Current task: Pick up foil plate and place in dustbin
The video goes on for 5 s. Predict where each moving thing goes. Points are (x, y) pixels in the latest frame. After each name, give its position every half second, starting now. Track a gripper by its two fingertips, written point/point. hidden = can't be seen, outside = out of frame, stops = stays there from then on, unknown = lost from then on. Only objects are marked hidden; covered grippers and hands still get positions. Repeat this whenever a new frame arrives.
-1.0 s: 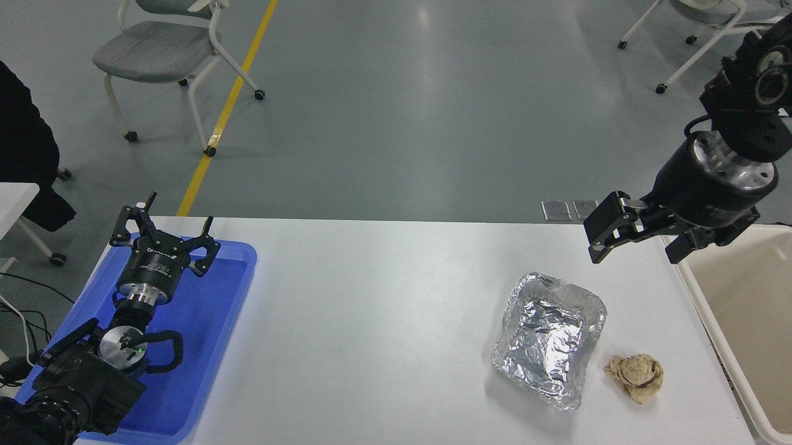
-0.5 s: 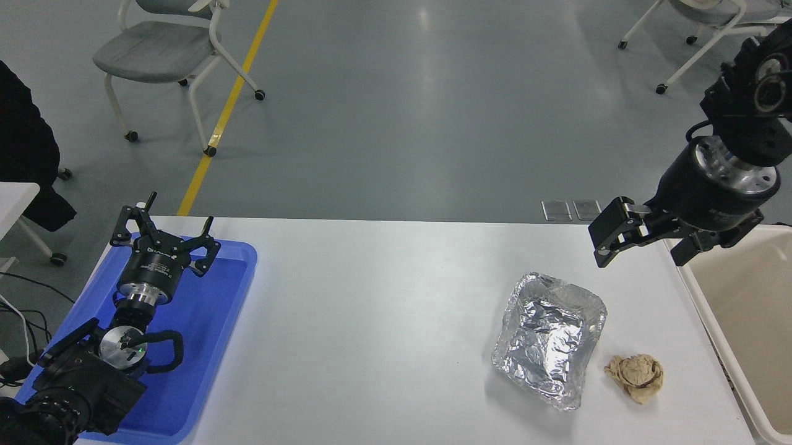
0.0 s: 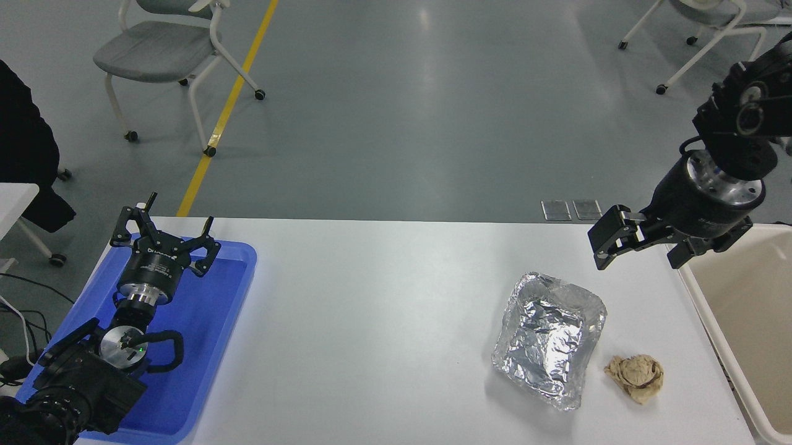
aluminium foil tray: (549, 340) (549, 340) (549, 340) (549, 340) (544, 338) (555, 316) (592, 259) (631, 204) (715, 186) (790, 185) hidden
robot's right gripper: (606, 261)/(674, 261) (597, 286)/(656, 291) (577, 321)/(629, 328) (555, 345)/(597, 352) (570, 354)/(570, 354) (578, 332)/(578, 332) (633, 270)/(633, 270) (670, 204)/(670, 204) (790, 184)/(790, 184) outside outside

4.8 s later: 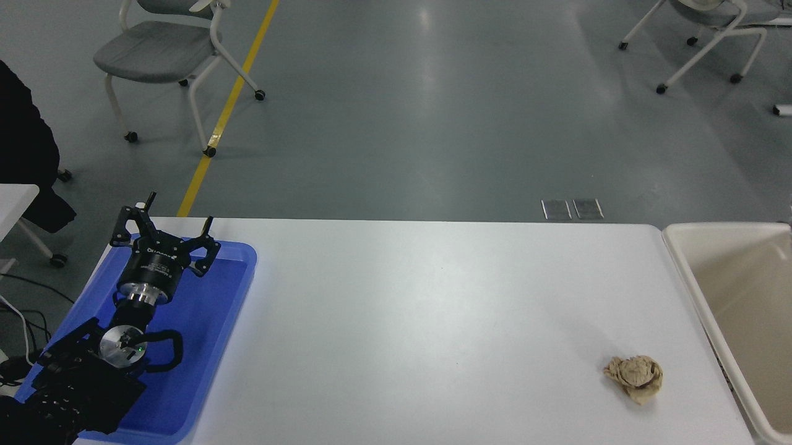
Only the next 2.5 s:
robot's right gripper: outside outside outside (757, 270)/outside (691, 235)/(755, 232) (604, 245)/(668, 243)

